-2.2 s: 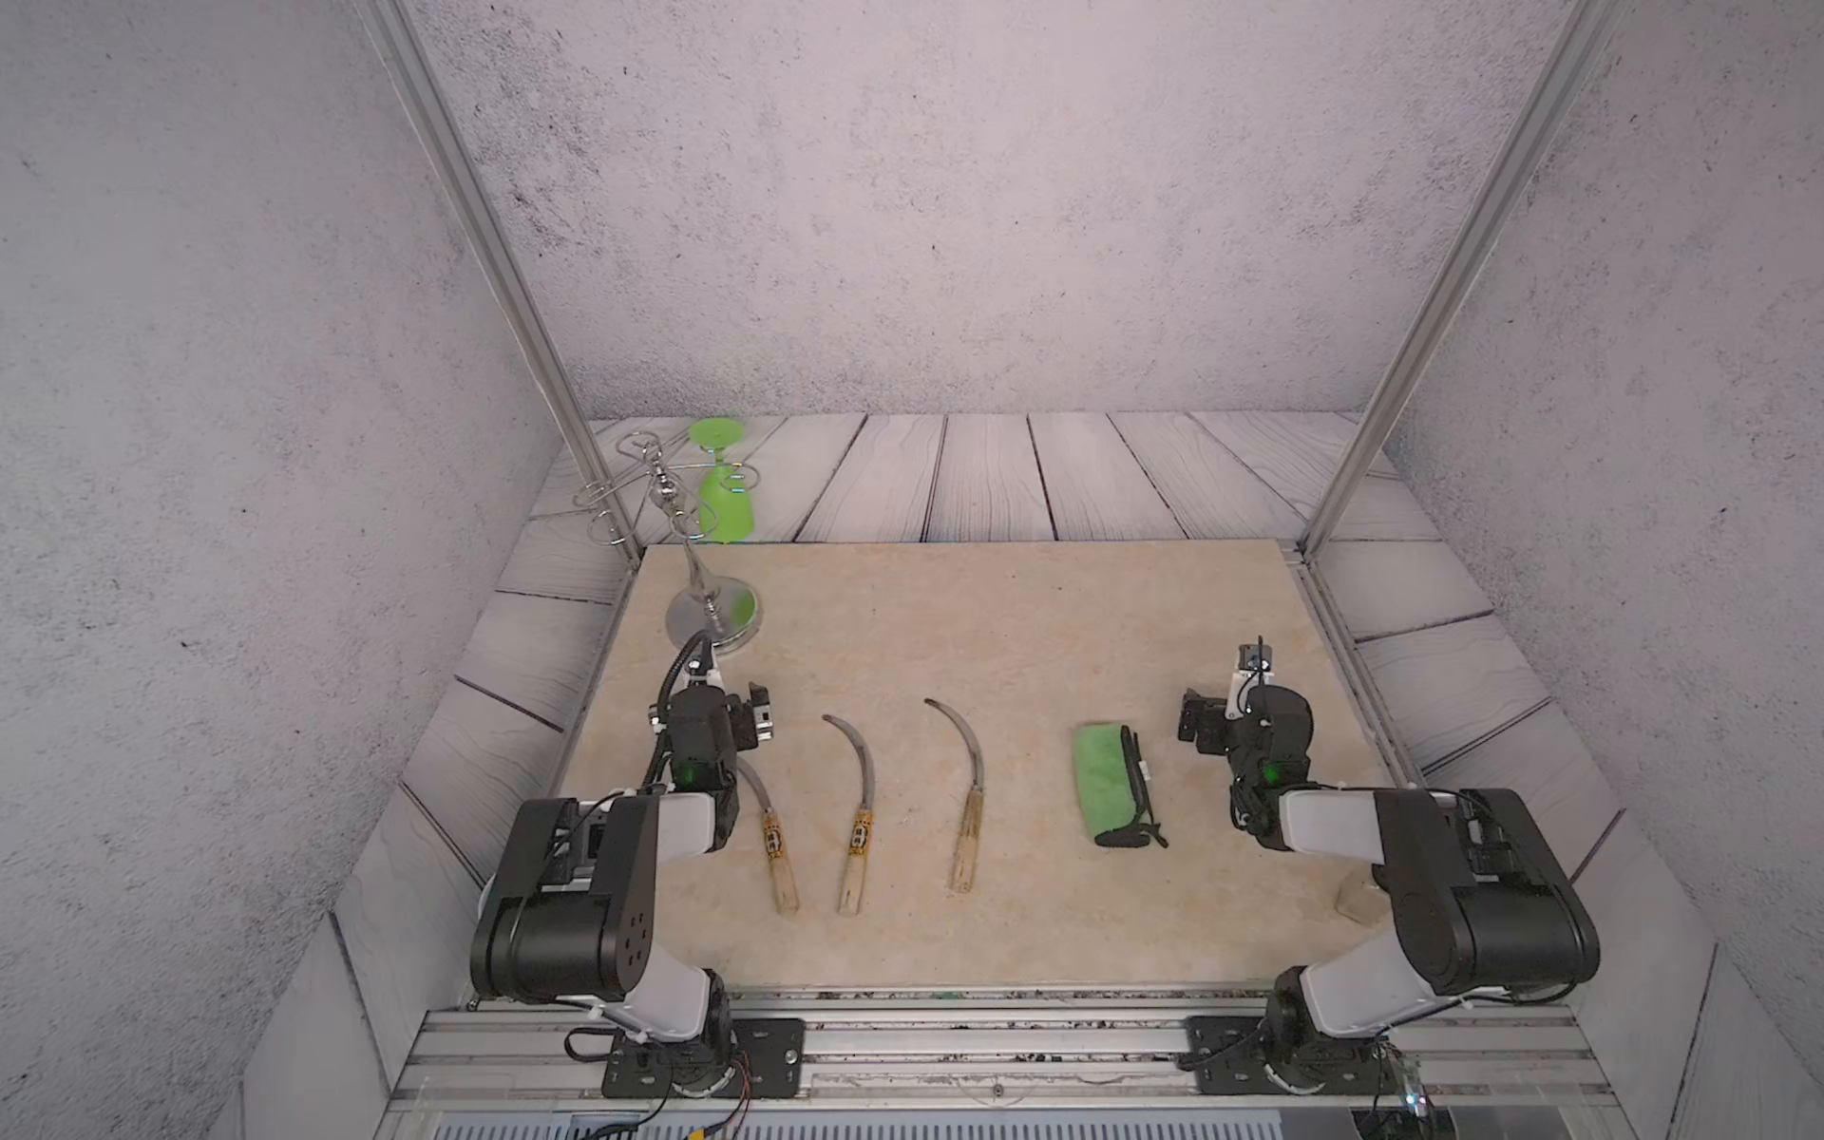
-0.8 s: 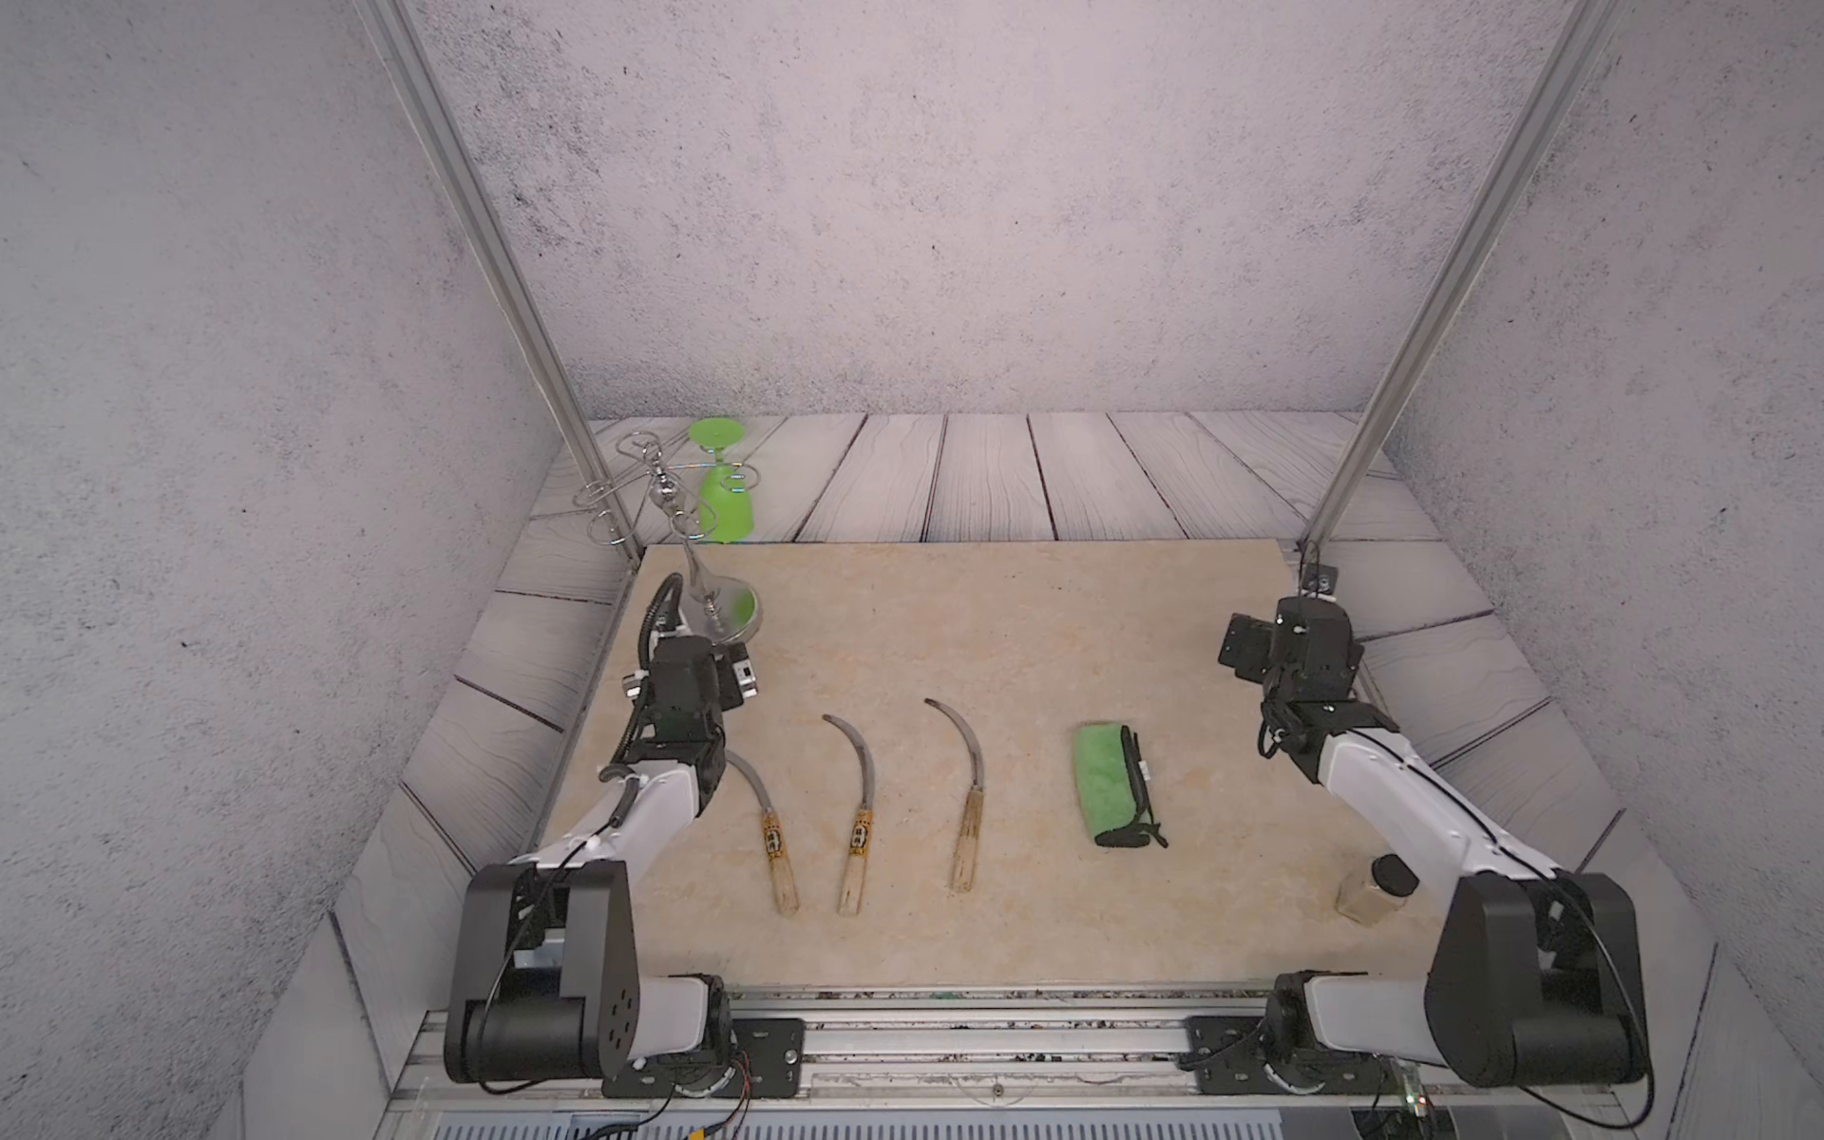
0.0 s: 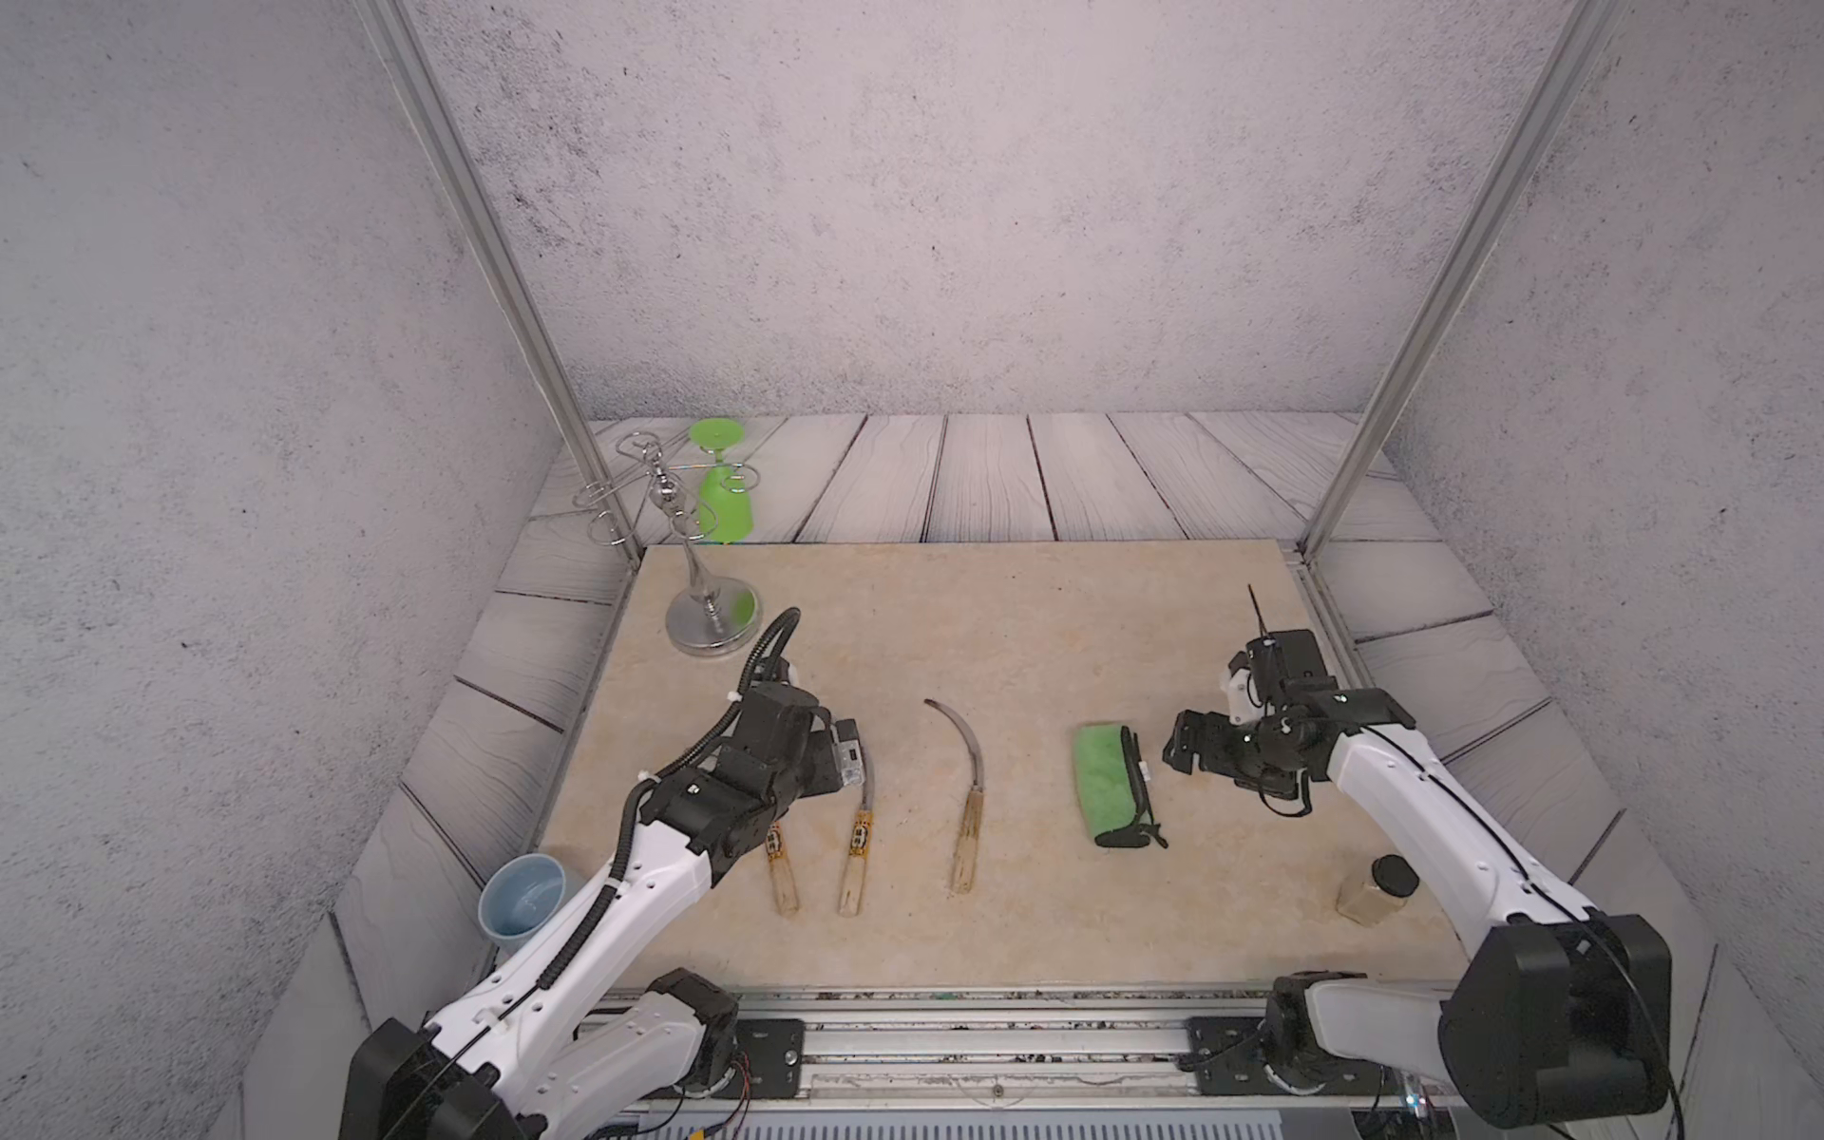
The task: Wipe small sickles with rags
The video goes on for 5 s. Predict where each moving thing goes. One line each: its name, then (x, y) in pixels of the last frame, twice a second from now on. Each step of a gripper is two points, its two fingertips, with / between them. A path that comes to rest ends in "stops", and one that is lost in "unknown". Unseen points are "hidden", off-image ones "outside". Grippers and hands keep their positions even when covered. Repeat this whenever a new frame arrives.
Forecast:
green rag with black trim: (1114, 784) (1114, 784) (1114, 784) (1112, 784) (1126, 769) (1139, 761) (1146, 759) (1149, 761) (1150, 766) (1151, 770) (1135, 767)
small sickle with wooden handle: (966, 795) (966, 795) (966, 795) (966, 795) (966, 795) (966, 795) (981, 792) (1008, 784) (1034, 776) (1061, 767) (1073, 765)
robot's left gripper: (780, 754)/(856, 739) (810, 801)/(889, 798) (811, 822)/(890, 820) (830, 837)/(899, 840) (904, 865)/(958, 878) (928, 870)/(974, 883) (955, 875)/(975, 881) (1007, 849)/(1025, 858) (1034, 830)/(1052, 840) stops
robot's right gripper: (1168, 755)/(1237, 774) (1129, 779)/(1186, 791) (1102, 776)/(1153, 783) (1109, 785)/(1118, 787) (1124, 759)/(1132, 760) (1136, 759)/(1145, 760) (1144, 753)/(1153, 754) (1156, 758)/(1166, 760) (1158, 764)/(1168, 766) (1153, 765)/(1163, 767) (1136, 759)/(1147, 761)

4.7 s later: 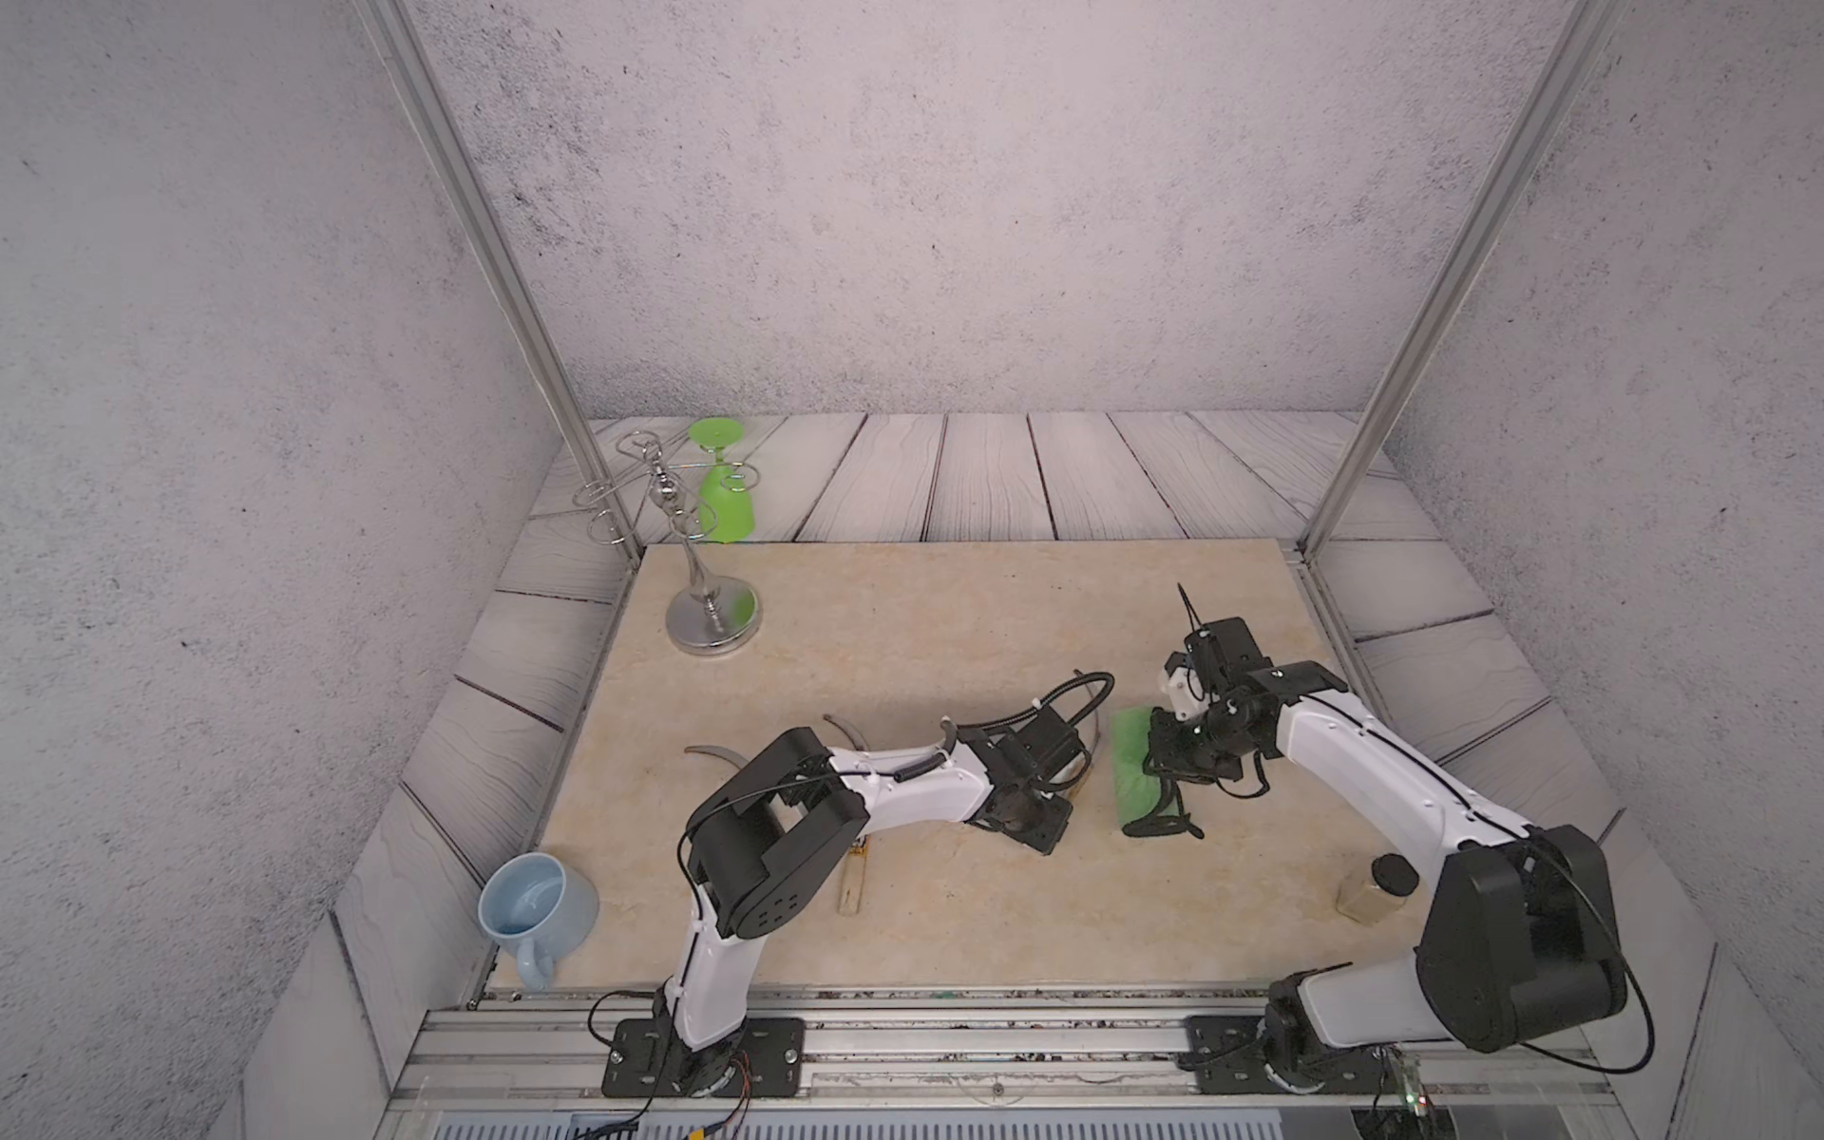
green rag with black trim: (1151, 772) (1125, 764) (1105, 765) (1089, 772) (1095, 766) (1101, 760) (1103, 757) (1092, 766) stops
robot's right gripper: (1148, 768)/(1158, 770) (1126, 755)/(1136, 757) (1087, 767)/(1096, 769) (1083, 773)/(1091, 775) (1094, 757)/(1102, 758) (1112, 731)/(1120, 732) (1097, 766)/(1107, 766) (1072, 778)/(1080, 779) (1076, 767)/(1084, 768) (1108, 727)/(1117, 727) (1099, 737)/(1109, 737)

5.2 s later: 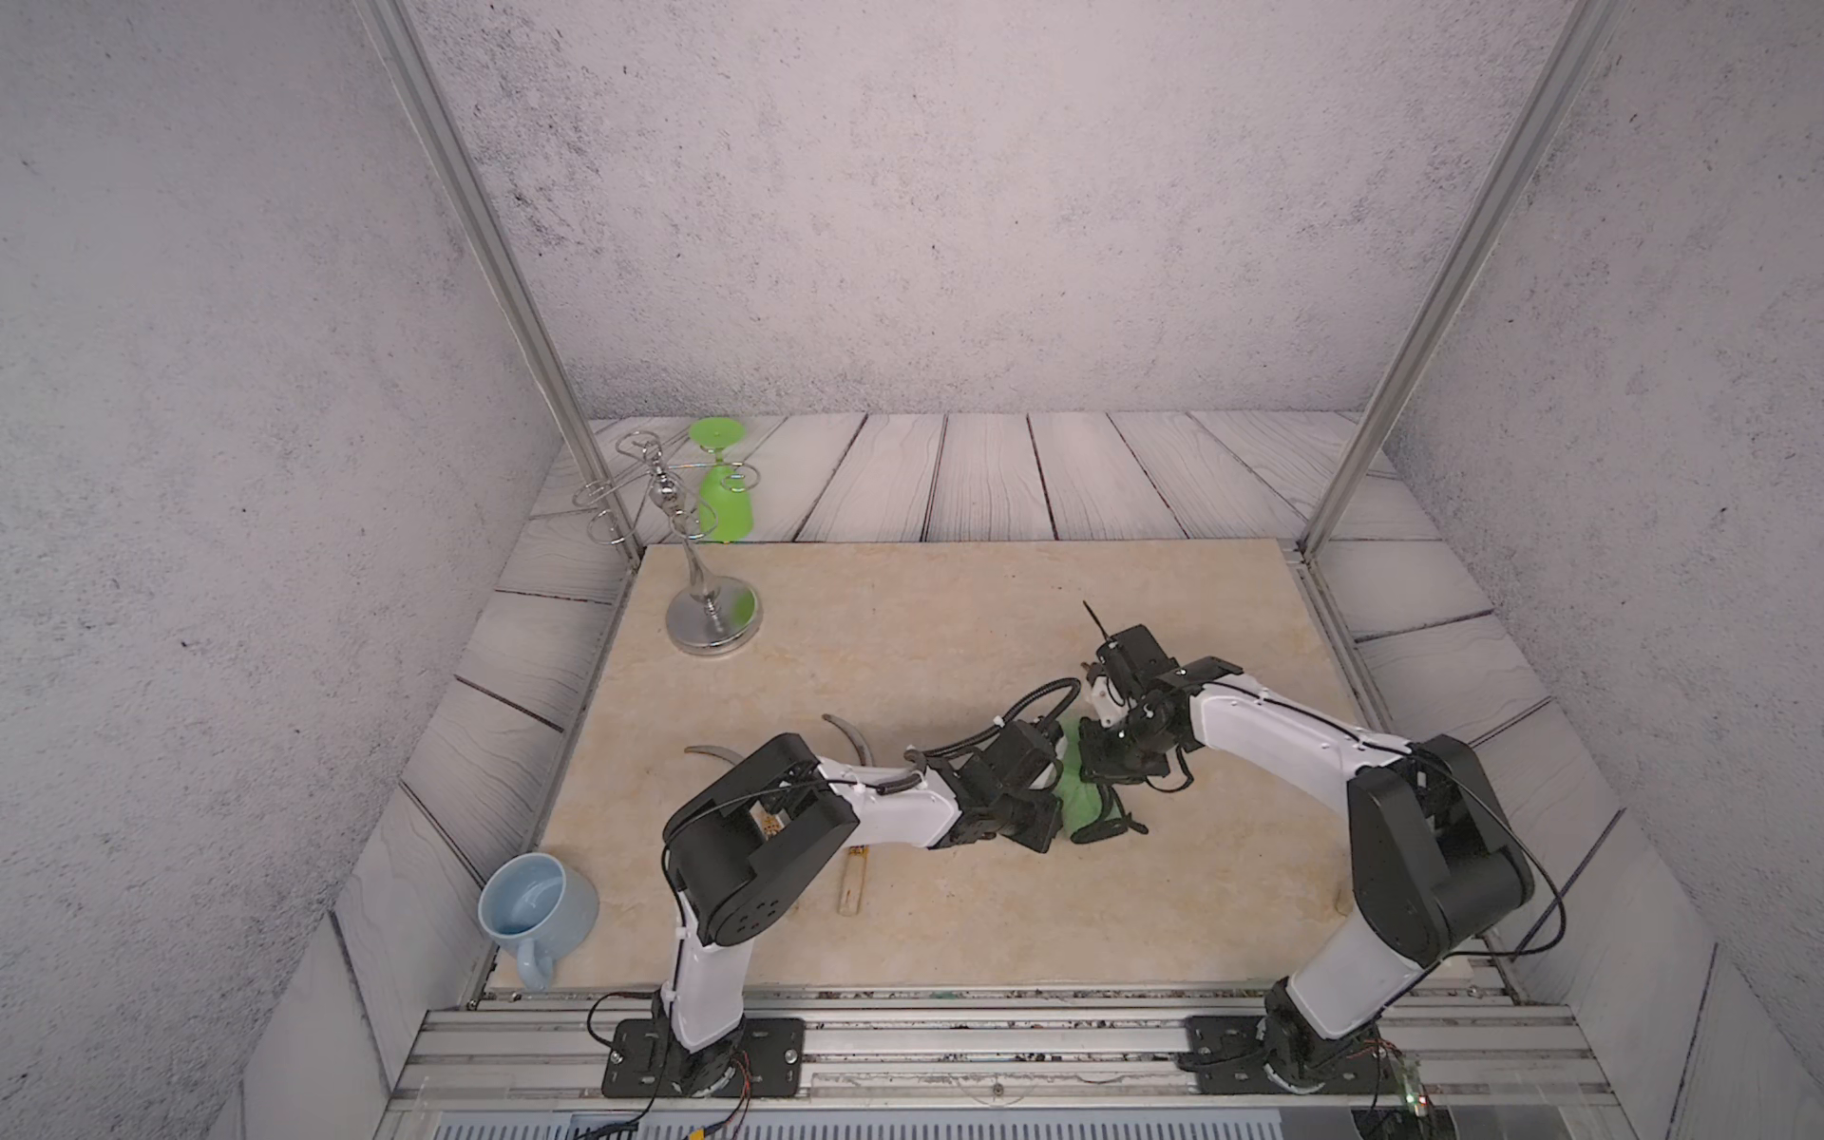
green rag with black trim: (1091, 778) (1116, 756) (1141, 734) (1166, 712) (1174, 687) (1143, 658) (1120, 673) (1120, 687) (1119, 741) (1115, 704) (1118, 685)
robot's right gripper: (1084, 775)/(1094, 775) (1099, 754)/(1108, 754) (1109, 720)/(1119, 720) (1162, 706)/(1174, 707) (1172, 682)/(1184, 684) (1139, 653)/(1149, 655) (1112, 671)/(1122, 673) (1112, 694)/(1123, 695) (1115, 747)/(1127, 749) (1117, 731)/(1129, 732) (1096, 678)/(1106, 679)

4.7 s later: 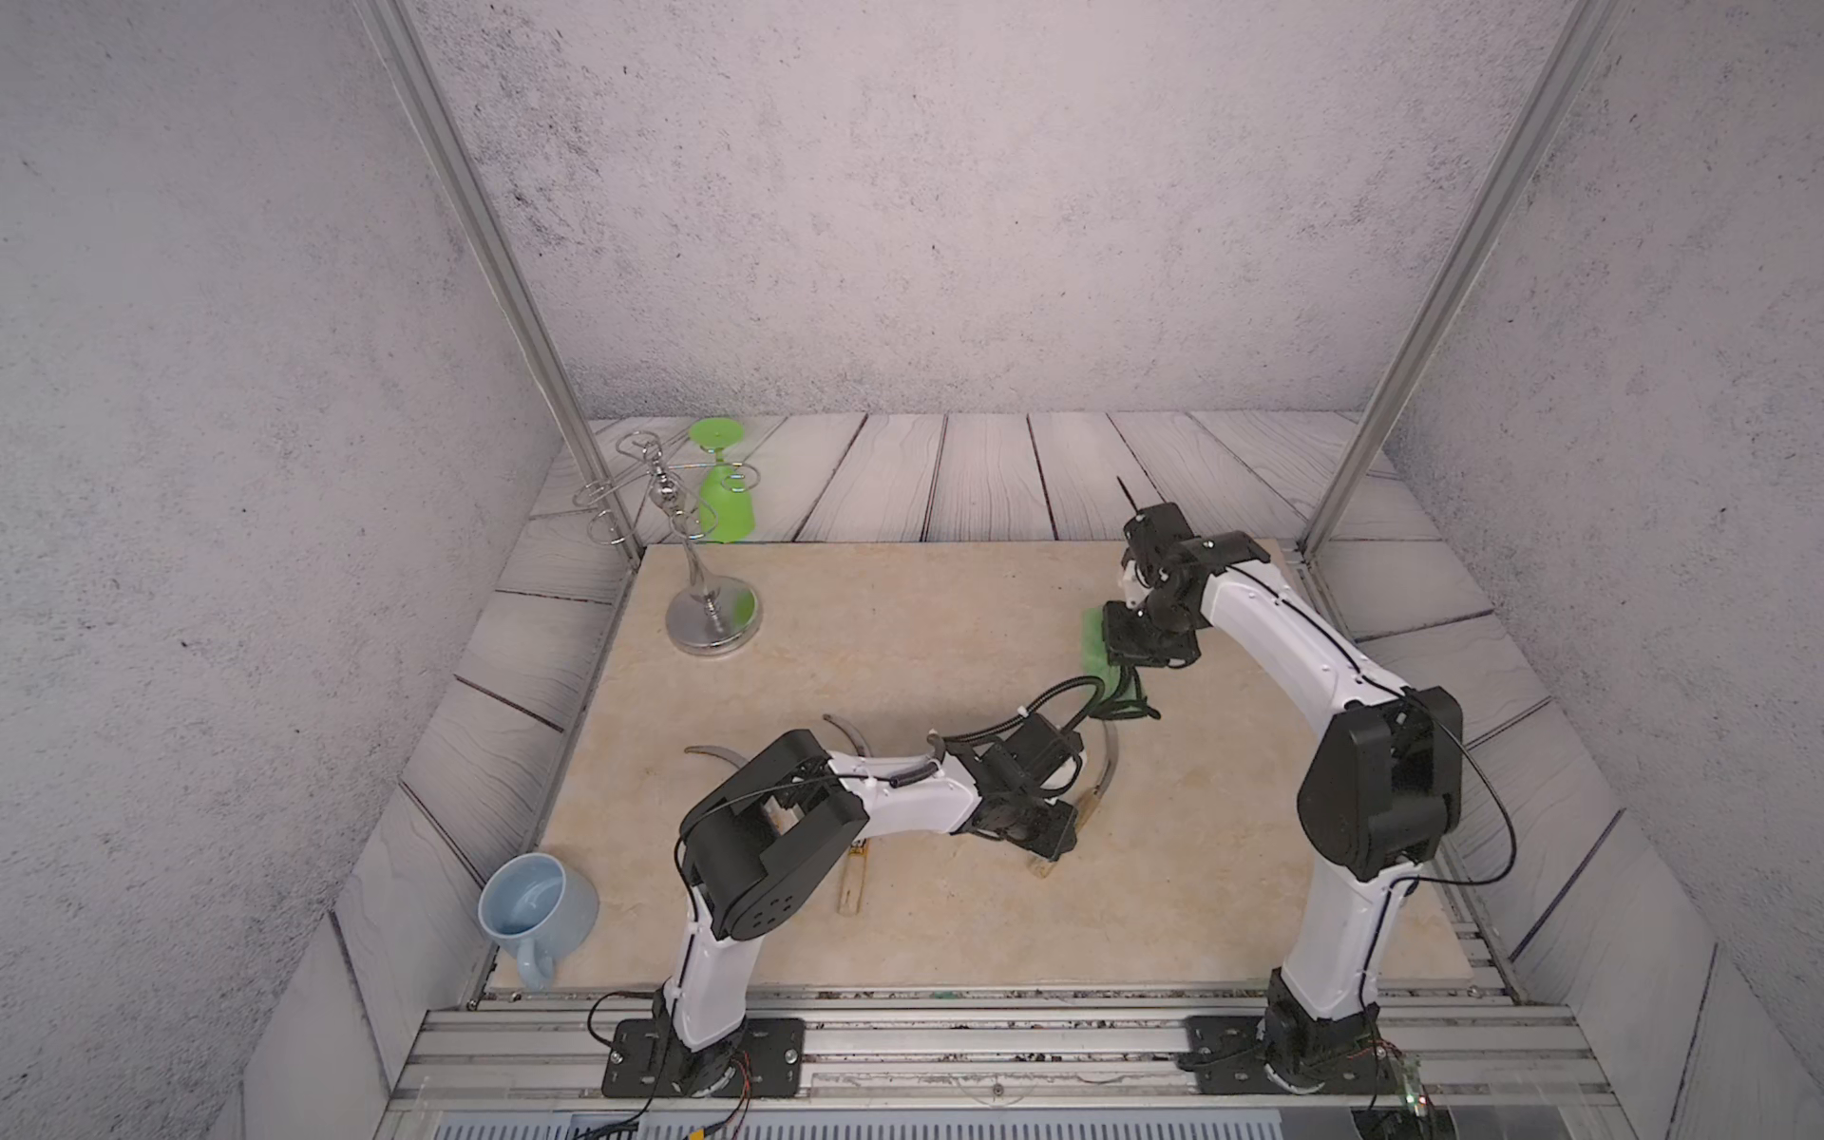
green rag with black trim: (1114, 664) (1120, 698) (1126, 733) (1131, 787) (1141, 703) (1106, 685) (1101, 728) (1111, 767) (1136, 772) (1165, 760) (1174, 743)
robot's right gripper: (1112, 661)/(1124, 662) (1097, 686)/(1108, 686) (1114, 717)/(1125, 717) (1126, 793)/(1139, 792) (1136, 706)/(1148, 706) (1094, 680)/(1105, 681) (1106, 722)/(1117, 723) (1102, 775)/(1115, 776) (1150, 747)/(1163, 750) (1170, 745)/(1184, 747) (1179, 747)/(1193, 750)

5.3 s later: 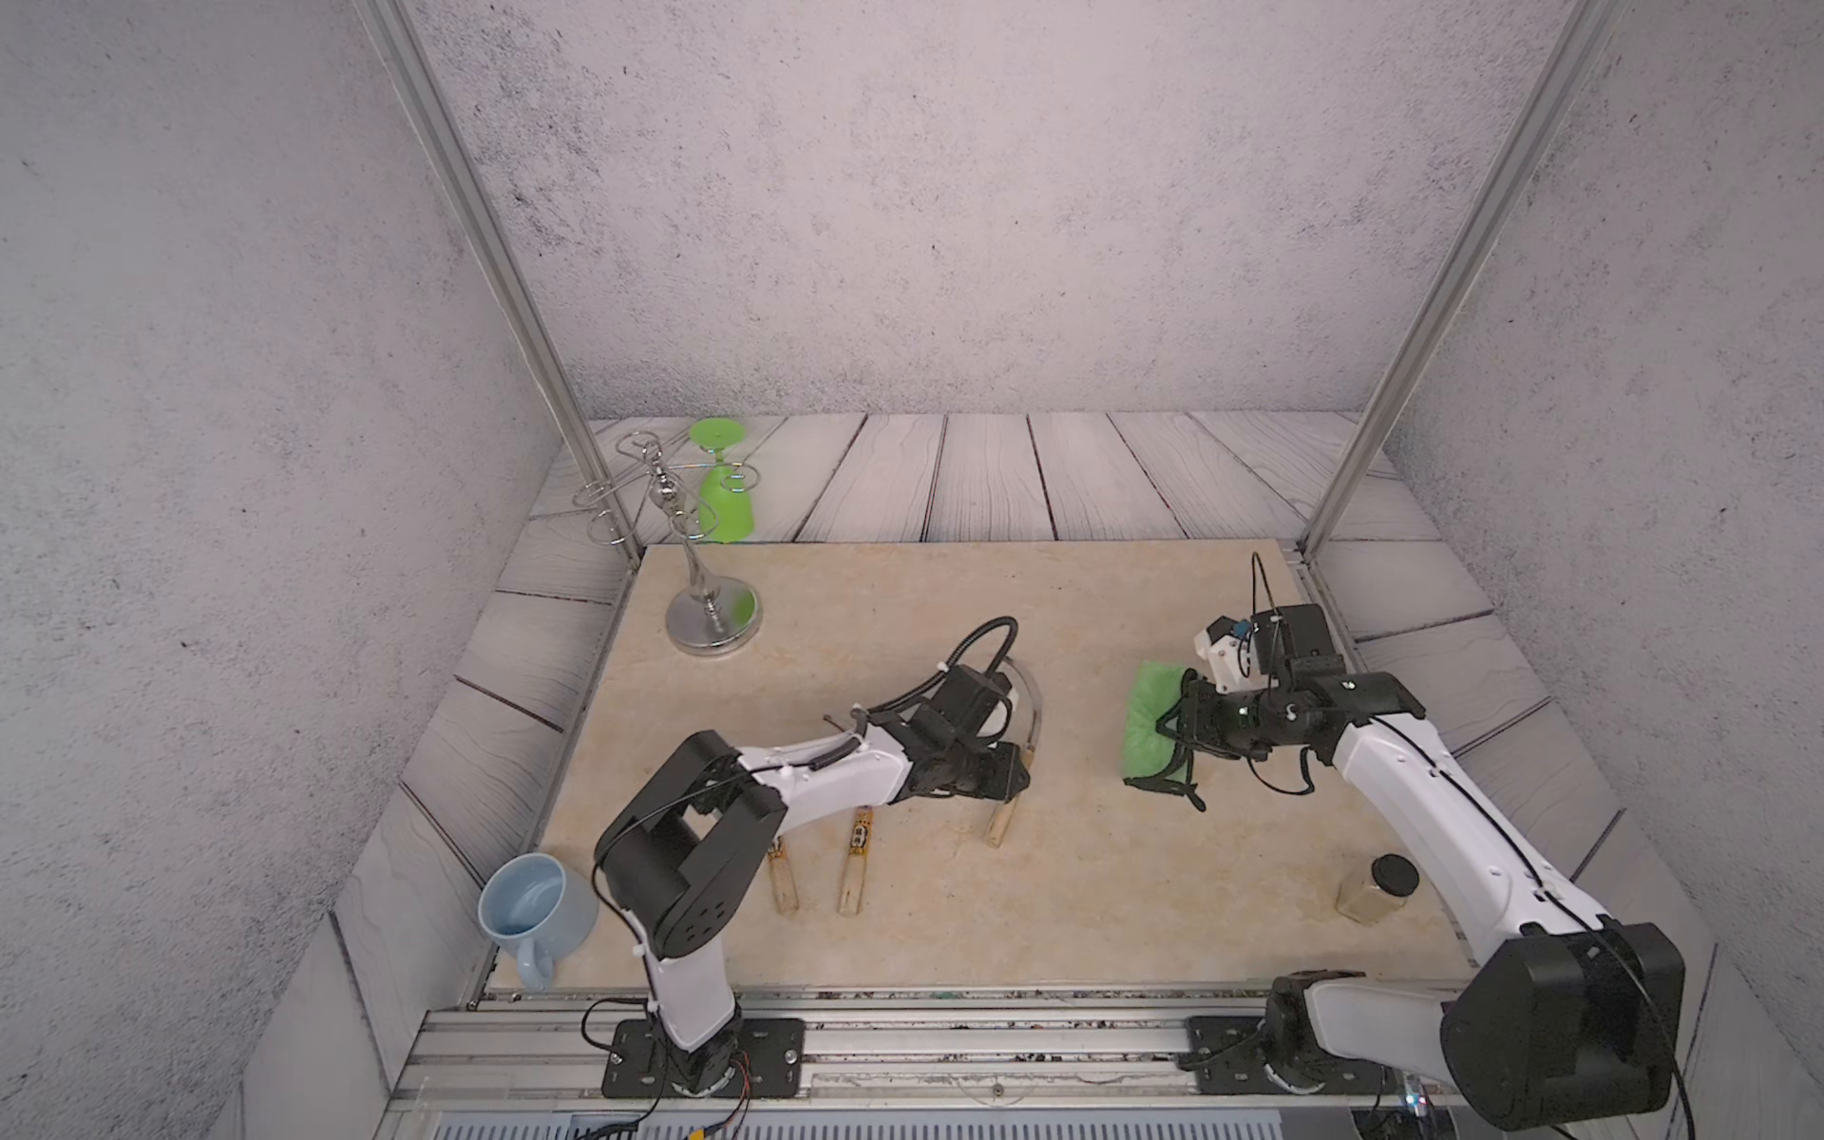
green rag with black trim: (1160, 730) (1112, 670) (1106, 621) (1109, 644) (1104, 705) (1114, 656) (1109, 600) (1082, 648) (1057, 735) (1080, 752) (1093, 758)
small sickle with wooden handle: (1017, 750) (1043, 701) (1060, 655) (1083, 621) (1067, 591) (1046, 601) (1051, 607) (1053, 587) (1045, 563) (1011, 600) (995, 638)
robot's left gripper: (1014, 783)/(1030, 785) (1043, 728)/(1052, 730) (1065, 685)/(1069, 688) (1087, 655)/(1089, 659) (1069, 606)/(1071, 609) (1042, 648)/(1043, 650) (1065, 640)/(1065, 642) (1064, 642)/(1064, 644) (1051, 595)/(1051, 597) (1002, 633)/(1004, 633) (997, 667)/(999, 668)
robot's right gripper: (1160, 726)/(1172, 729) (1110, 666)/(1116, 670) (1099, 624)/(1101, 628) (1094, 645)/(1096, 649) (1088, 728)/(1090, 730) (1125, 642)/(1127, 645) (1090, 600)/(1090, 603) (1070, 621)/(1072, 623) (1045, 730)/(1048, 732) (1089, 738)/(1096, 740) (1090, 759)/(1099, 763)

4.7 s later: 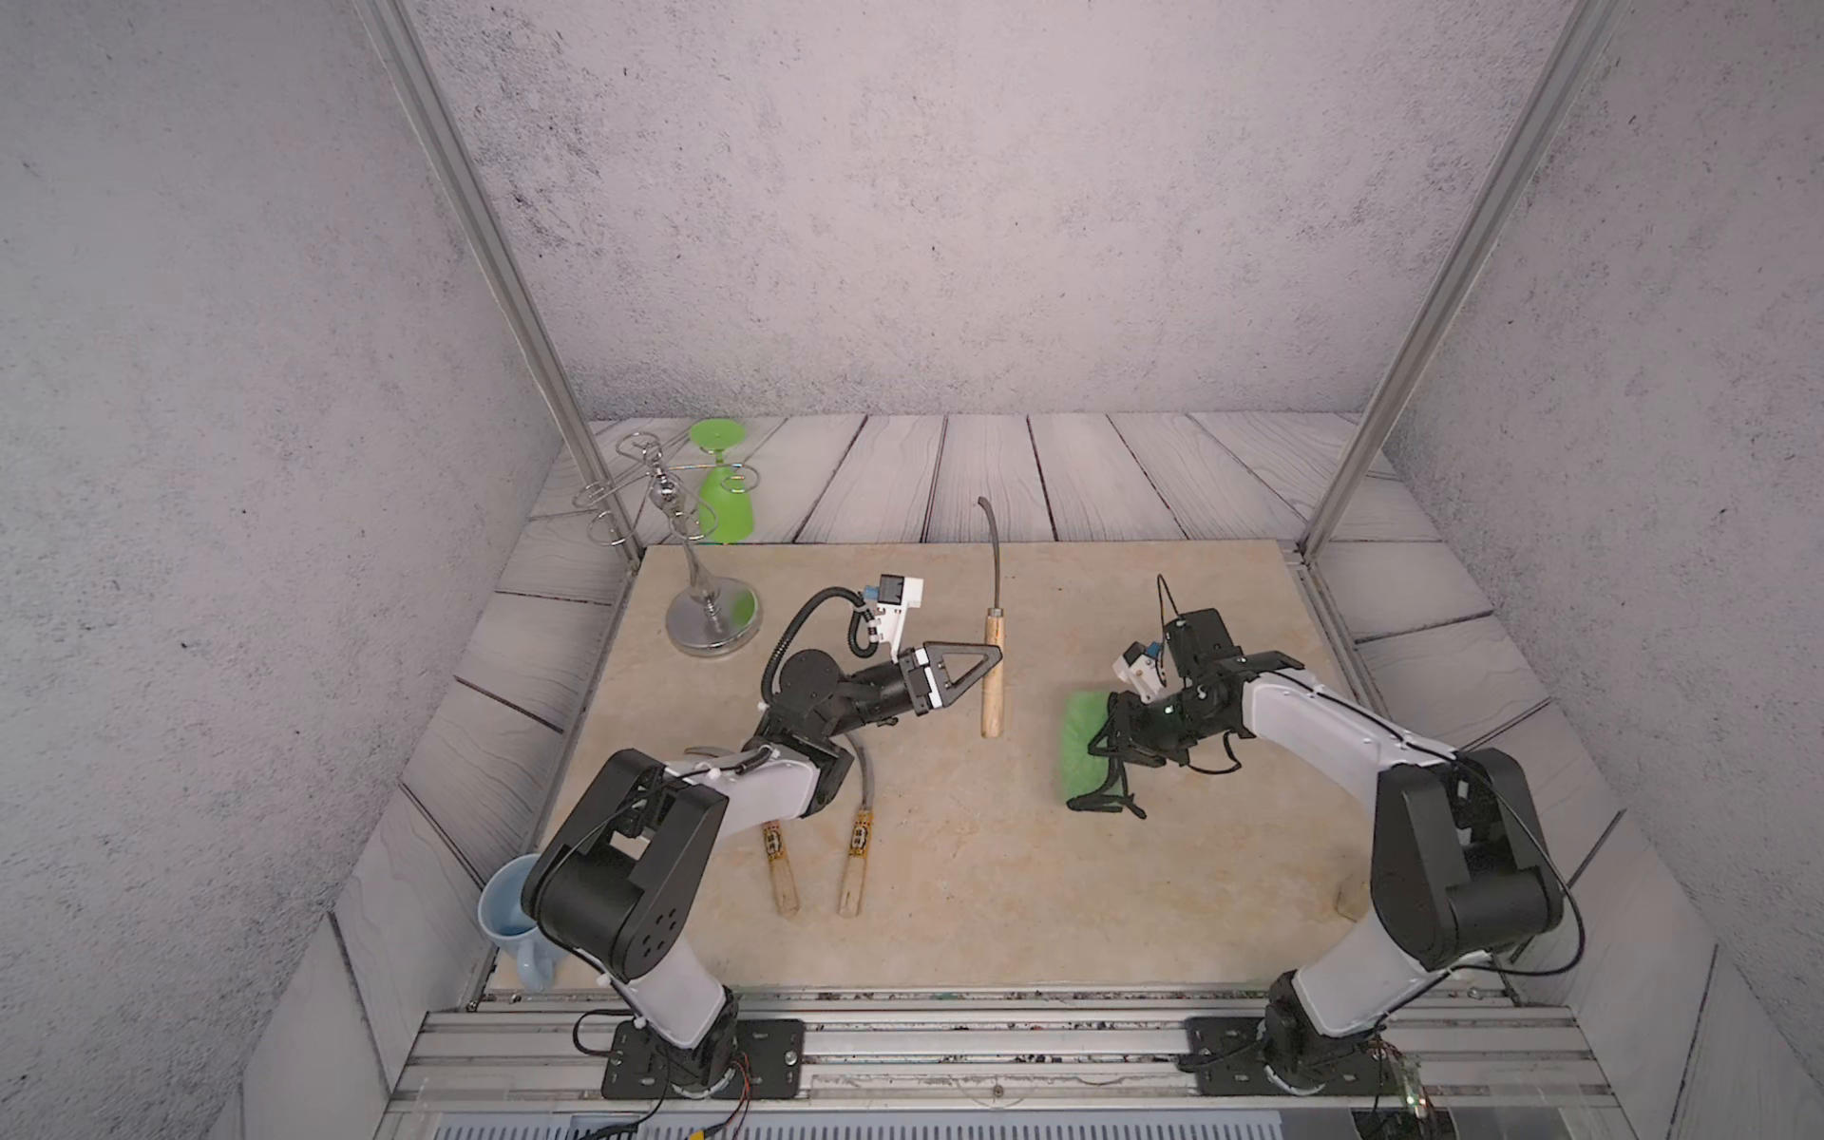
small sickle with wooden handle: (995, 621) (995, 650) (995, 650) (1000, 658) (1041, 680) (1070, 693) (1077, 686) (1075, 673) (1071, 667) (1066, 661) (1016, 671)
robot's left gripper: (996, 649)/(998, 649) (996, 677)/(998, 678) (996, 678)/(998, 679) (1002, 686)/(1004, 687) (1041, 699)/(1042, 699) (1072, 717)/(1074, 717) (1072, 713)/(1077, 715) (1068, 696)/(1077, 698) (1073, 699)/(1082, 701) (1075, 693)/(1080, 694) (1020, 703)/(1026, 702)
robot's right gripper: (1090, 749)/(1099, 752) (1087, 760)/(1104, 766) (1086, 761)/(1124, 772) (1110, 720)/(1149, 728) (1085, 687)/(1111, 690) (1063, 685)/(1082, 689) (1064, 677)/(1072, 679) (1067, 649)/(1075, 655) (1056, 641)/(1065, 647) (1051, 643)/(1069, 653) (1082, 656)/(1124, 665)

